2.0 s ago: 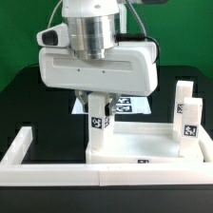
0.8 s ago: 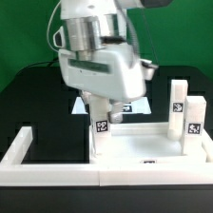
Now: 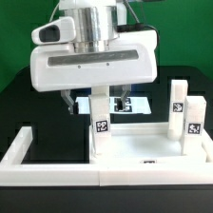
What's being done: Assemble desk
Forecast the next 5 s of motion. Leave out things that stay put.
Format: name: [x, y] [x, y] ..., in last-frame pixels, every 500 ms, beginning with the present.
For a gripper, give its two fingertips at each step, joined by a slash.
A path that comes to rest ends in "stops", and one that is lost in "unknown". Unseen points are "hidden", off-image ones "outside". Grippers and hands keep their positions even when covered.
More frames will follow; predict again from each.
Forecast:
white desk leg: [101, 126] [101, 126] [102, 126] [106, 128] [108, 129] [108, 129] [110, 129] [107, 129] stops
white desktop with attached legs: [144, 140] [144, 140] [145, 140] [145, 140] [145, 140] [145, 140] [145, 140] [149, 142] stops
gripper: [79, 113]/[116, 109] [86, 113]/[111, 111] [95, 113]/[110, 114] [104, 112]/[107, 116] [99, 113]/[121, 119] [94, 115]/[125, 118] [100, 117]/[124, 118] [106, 115]/[117, 119] [122, 117]/[122, 123] [115, 114]/[121, 127] [104, 107]/[128, 115]

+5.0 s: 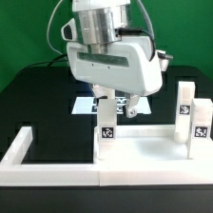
gripper: [104, 107]/[128, 115] [94, 115]/[132, 114] [100, 116]/[116, 116] [103, 113]/[114, 118] [105, 114]/[109, 120] [96, 112]/[124, 117] [91, 119]/[129, 117] [98, 119]/[119, 119] [103, 116]/[114, 120] [109, 116]/[110, 122] [108, 116]/[103, 122]

